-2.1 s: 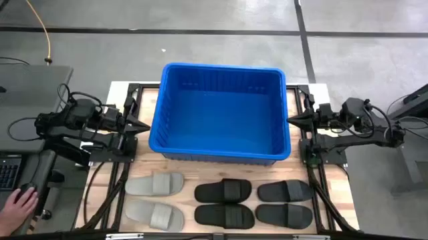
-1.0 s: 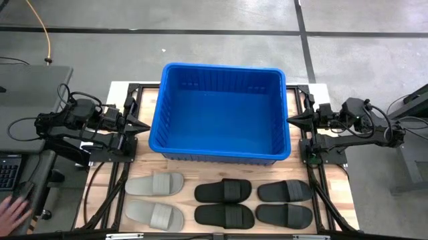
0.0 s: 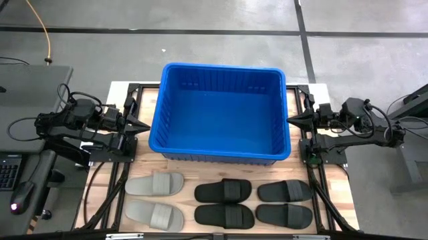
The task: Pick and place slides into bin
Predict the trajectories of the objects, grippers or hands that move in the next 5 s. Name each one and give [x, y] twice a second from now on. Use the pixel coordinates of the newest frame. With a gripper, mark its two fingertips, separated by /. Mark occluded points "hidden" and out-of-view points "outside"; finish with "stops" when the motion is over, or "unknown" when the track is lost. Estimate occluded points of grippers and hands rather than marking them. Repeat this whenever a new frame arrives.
robot's left gripper: [150, 128]/[150, 129] [150, 128]/[150, 129] [150, 128]/[150, 129] [150, 128]/[150, 129] [150, 128]/[150, 129] [150, 128]/[150, 129] [150, 123]/[149, 124] [154, 116]/[154, 117] [158, 118]/[158, 119] [158, 122]/[158, 123] [159, 126]/[159, 127]
robot's right gripper: [285, 120]/[285, 120] [285, 120]/[285, 120] [285, 120]/[285, 120] [285, 120]/[285, 120] [285, 120]/[285, 120] [285, 120]/[285, 120] [287, 101]/[287, 101] [283, 107]/[283, 107] [267, 137]/[267, 137] [255, 172]/[255, 172] [271, 202]/[271, 202]

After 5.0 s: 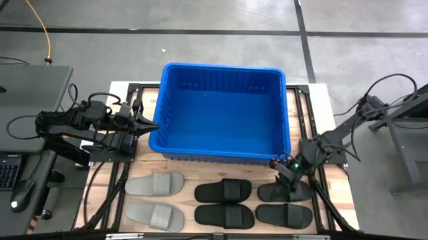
dark gray slide sandal: [284, 216] [284, 216] [284, 216] [284, 216] [284, 216] [285, 216] [286, 216] [286, 216] [287, 217] [291, 223] [294, 230]
robot's left gripper: [159, 126]/[159, 127] [159, 128]/[159, 128] [159, 129]/[159, 129] [159, 129]/[159, 129] [159, 129]/[159, 130] [159, 129]/[159, 130] [159, 130]/[159, 131] [159, 130]/[159, 131] [159, 130]/[159, 131] [159, 132]/[158, 133] [158, 135]/[157, 137]
robot's right gripper: [271, 202]/[271, 202] [284, 234]/[286, 234] [273, 238]/[284, 238] [282, 230]/[293, 229] [277, 208]/[287, 209] [282, 209]/[293, 209] [281, 218]/[294, 216] [288, 215]/[300, 213] [291, 220]/[304, 218] [295, 222]/[295, 222] [308, 226]/[308, 226]

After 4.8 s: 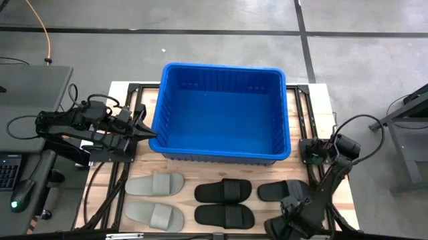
dark gray slide sandal: [294, 230] hidden [270, 227] [254, 201] [233, 159] [221, 134] [212, 133] [209, 137] [207, 141] [204, 140] [202, 137]
robot's left gripper: [158, 135]/[157, 136] [157, 139]/[154, 143] [157, 143]/[151, 147] [157, 149]/[150, 152] [171, 146]/[163, 147] [186, 143]/[180, 143] [200, 147]/[198, 148] stops
robot's right gripper: [299, 225]/[299, 225] [319, 231]/[319, 231] [290, 223]/[290, 223] [251, 186]/[251, 186] [236, 144]/[236, 144] [228, 117]/[228, 117] [217, 114]/[217, 114] [208, 122]/[208, 122] [206, 134]/[206, 134] [206, 140]/[206, 140] [215, 130]/[217, 126]

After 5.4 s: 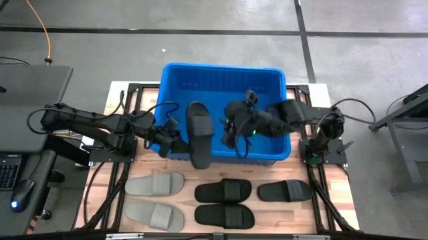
dark gray slide sandal: [199, 135] [193, 138] [188, 139] [186, 138] [185, 136] [188, 127] [196, 107] [191, 111] stops
robot's left gripper: [193, 150]/[193, 150] [184, 153]/[184, 154] [178, 155]/[178, 156] [177, 155]/[176, 156] [177, 154]/[174, 156] [170, 145]/[165, 153] [160, 115]/[158, 124] [149, 105]/[146, 113] [150, 109]/[146, 118] stops
robot's right gripper: [217, 120]/[222, 111] [210, 117]/[212, 110] [202, 106]/[203, 102] [191, 118]/[191, 113] [190, 116]/[190, 116] [199, 104]/[199, 104] [205, 91]/[205, 91] [199, 94]/[199, 94] [196, 98]/[196, 98] stops

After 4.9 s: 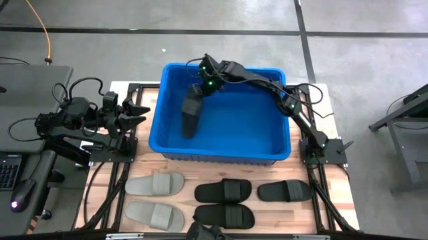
robot's right gripper: [197, 97]/[197, 97] [195, 103]/[195, 103] [192, 97]/[193, 97] [195, 96]/[199, 95] [196, 100]/[202, 98] [213, 100]/[219, 96] [231, 118]/[238, 113] [249, 162]/[255, 157] [250, 201]/[260, 198] [270, 214]/[281, 212] [281, 194]/[290, 192]

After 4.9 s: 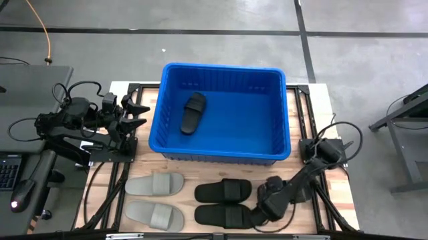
dark gray slide sandal: [286, 191] [286, 191] [286, 191] [284, 195] [274, 211] [260, 220] [231, 203] [209, 157] [207, 142] [204, 128] [202, 114]
robot's left gripper: [150, 109]/[147, 120] [150, 110]/[147, 120] [150, 108]/[147, 118] [150, 107]/[147, 117] [150, 107]/[148, 118] [150, 107]/[147, 118] [149, 108]/[146, 119] [150, 114]/[144, 120] [154, 112]/[150, 114] [173, 116]/[171, 116] [187, 120]/[187, 119]
robot's right gripper: [280, 197]/[290, 196] [281, 187]/[291, 186] [292, 191]/[301, 190] [289, 196]/[290, 195] [291, 203]/[291, 203] [264, 211]/[264, 211] [231, 192]/[231, 192] [211, 144]/[211, 144] [208, 112]/[208, 112] [210, 99]/[210, 99] [204, 100]/[204, 100]

